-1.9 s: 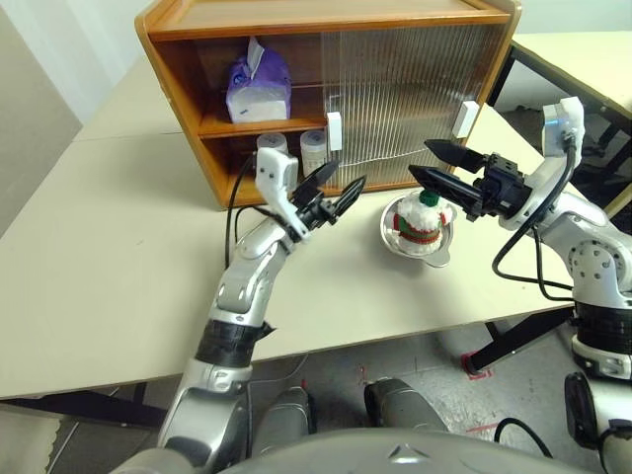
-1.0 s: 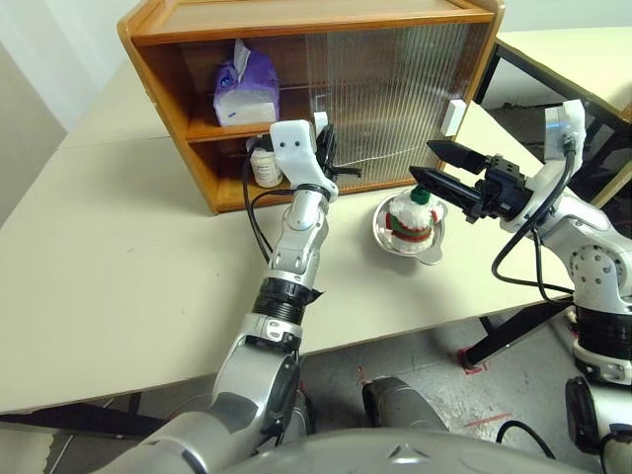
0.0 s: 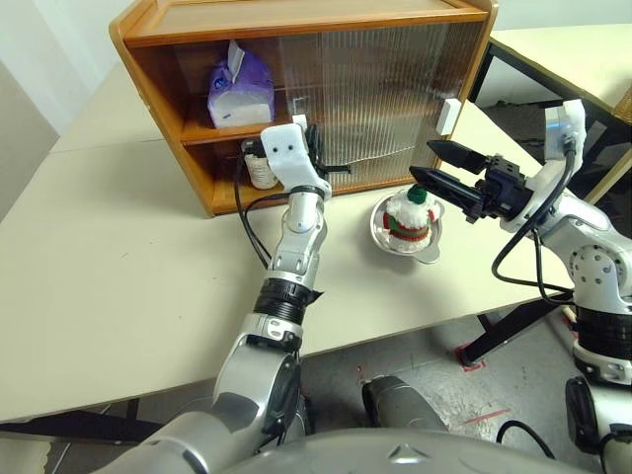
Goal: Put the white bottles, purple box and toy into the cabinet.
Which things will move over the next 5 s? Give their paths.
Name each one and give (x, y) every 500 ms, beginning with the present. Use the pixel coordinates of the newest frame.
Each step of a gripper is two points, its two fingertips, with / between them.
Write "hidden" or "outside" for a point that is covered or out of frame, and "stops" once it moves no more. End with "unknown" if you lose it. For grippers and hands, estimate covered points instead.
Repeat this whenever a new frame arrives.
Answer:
ribbed glass sliding door: (360, 115) (316, 118) (293, 119) (285, 118) (278, 118) (275, 118) stops
cracked ribbed glass sliding door: (392, 111) (398, 111) (404, 111) (413, 111) (420, 111) (416, 110) (414, 110) (412, 110) (410, 110) (376, 111) (340, 113)
white plush toy with green hat: (411, 220) (415, 220) (419, 221) (425, 222) (430, 223) (426, 222) stops
steel bowl with handles: (407, 225) (411, 226) (415, 227) (420, 229) stops
left gripper: (307, 122)/(315, 124) (263, 134)/(271, 136) (264, 133)/(275, 136) (299, 126)/(316, 131) (318, 120)/(345, 132) (289, 144)/(311, 165) (265, 159)/(283, 189) (263, 154)/(283, 183) (261, 148)/(282, 178) stops
right gripper: (409, 167)/(427, 142) (409, 167)/(426, 143) (407, 166)/(424, 141) (406, 165)/(422, 140) (405, 164)/(421, 138) (438, 155)/(446, 141) (466, 141)/(470, 137) (472, 127)/(476, 122) (478, 114)/(482, 108) (442, 121)/(445, 116) (406, 121)/(409, 116)

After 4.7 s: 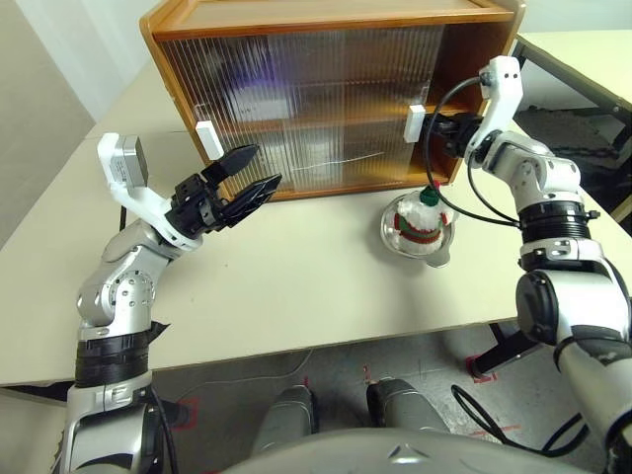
cracked ribbed glass sliding door: (359, 113) (328, 114) (296, 115) stops
white plush toy with green hat: (424, 221) (424, 221) (424, 221) (427, 222) (428, 222) (427, 223) (427, 223) (427, 223) (425, 187) (421, 124) (416, 100)
right gripper: (424, 119)/(427, 115) (394, 121)/(397, 116) (365, 123)/(367, 118) (388, 120)/(391, 115) (428, 156)/(450, 143) (428, 204)/(454, 186) (421, 231)/(446, 212) (420, 231)/(435, 220) (421, 189)/(429, 184) (421, 126)/(429, 120) (416, 102)/(424, 96)

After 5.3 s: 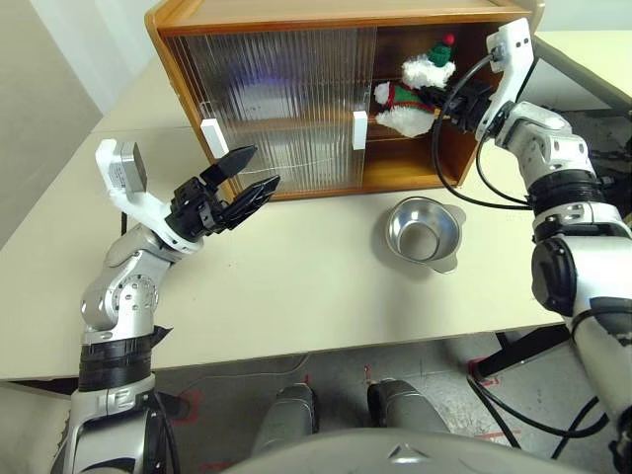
white plush toy with green hat: (415, 92) (413, 74) (412, 72) (407, 76) (407, 75) (410, 76) (412, 78) (412, 79) (409, 79) (417, 77) (417, 77)
left gripper: (257, 146)/(280, 176) (257, 150)/(280, 179) (258, 151)/(281, 180) (259, 152)/(282, 181) (259, 152)/(282, 181) (261, 153)/(284, 182) (264, 156)/(288, 184) (266, 160)/(289, 189) stops
right gripper: (415, 94)/(423, 88) (416, 73)/(424, 66) (415, 72)/(423, 65) (409, 79)/(417, 73) (405, 80)/(419, 73) (405, 86)/(438, 71) (413, 92)/(448, 75) (451, 129)/(473, 118) (476, 179)/(475, 160) (474, 235)/(478, 212) (461, 268)/(465, 243)

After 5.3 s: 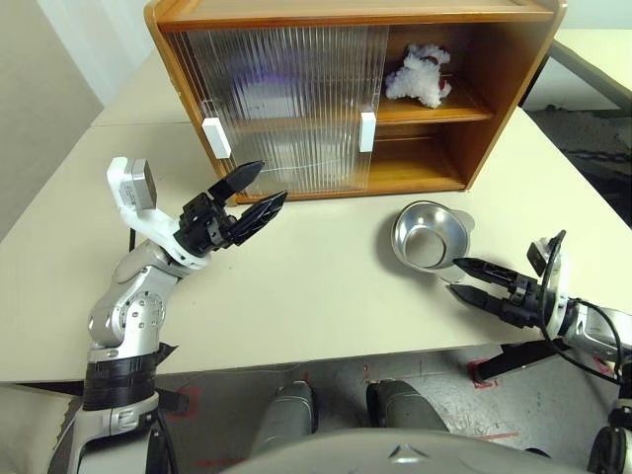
white plush toy with green hat: (417, 77) (417, 77) (417, 77) (417, 77) (417, 77) (417, 77) (417, 77) (417, 77) (417, 77) (408, 79) (403, 78)
steel bowl with handles: (431, 237) (431, 237) (427, 231) (427, 208) (424, 177) (419, 153) (415, 148) (414, 151) (413, 151) (407, 154) (403, 155)
left gripper: (264, 162)/(287, 191) (264, 161)/(287, 191) (263, 160)/(287, 190) (262, 159)/(286, 189) (259, 158)/(282, 188) (255, 156)/(280, 187) (253, 154)/(278, 185) (252, 151)/(278, 183) (254, 149)/(280, 181) stops
right gripper: (447, 284)/(452, 260) (441, 283)/(446, 262) (443, 266)/(446, 254) (444, 236)/(447, 231) (434, 201)/(438, 196) (422, 172)/(426, 167) (412, 163)/(417, 158) (408, 166)/(420, 156) (414, 168)/(429, 142) (388, 187)/(394, 177) (355, 179)/(361, 175)

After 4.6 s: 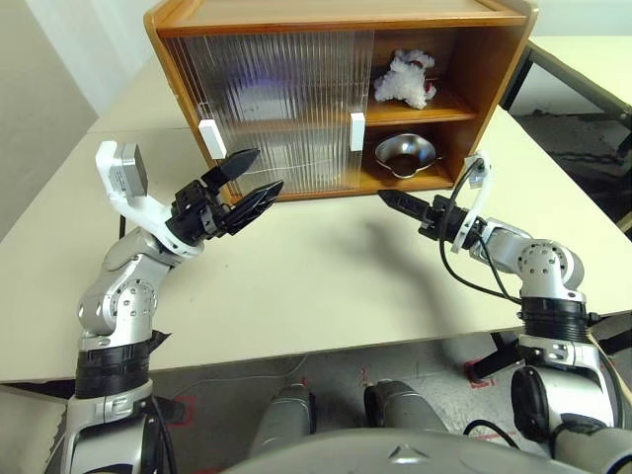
cracked ribbed glass sliding door: (294, 116) (290, 116) (294, 115) (319, 114) (377, 112) (417, 111) (427, 111) (422, 111) stops
left gripper: (260, 150)/(284, 181) (258, 149)/(282, 180) (256, 150)/(281, 180) (256, 150)/(280, 181) (258, 151)/(281, 181) (258, 151)/(282, 181) (258, 150)/(282, 180) (259, 149)/(282, 179) (240, 174)/(264, 199) (166, 214)/(202, 218) (130, 237)/(175, 230)
right gripper: (377, 193)/(382, 190) (350, 176)/(356, 172) (343, 144)/(349, 140) (364, 127)/(370, 124) (420, 124)/(426, 122) (455, 123)/(461, 121) (461, 125)/(470, 123) (448, 134)/(468, 131) (441, 173)/(483, 169) (463, 189)/(505, 187) (465, 196)/(506, 194)

